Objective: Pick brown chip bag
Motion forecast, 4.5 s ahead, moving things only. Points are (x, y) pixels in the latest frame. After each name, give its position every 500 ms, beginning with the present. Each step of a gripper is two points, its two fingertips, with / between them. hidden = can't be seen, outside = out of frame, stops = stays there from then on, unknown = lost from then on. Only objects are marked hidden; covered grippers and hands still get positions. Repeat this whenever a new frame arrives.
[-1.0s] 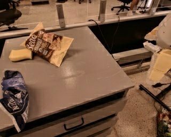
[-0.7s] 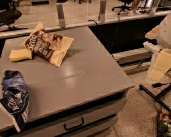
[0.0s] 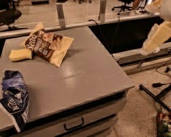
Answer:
robot gripper: (144, 53)/(147, 47) (128, 35)/(131, 30) (128, 29)/(130, 24) (109, 35)/(111, 29) (90, 41)/(92, 35) (75, 46)/(77, 38) (67, 47)/(68, 39) (59, 49)/(61, 40) (51, 49)/(53, 39) (48, 48)/(50, 40)

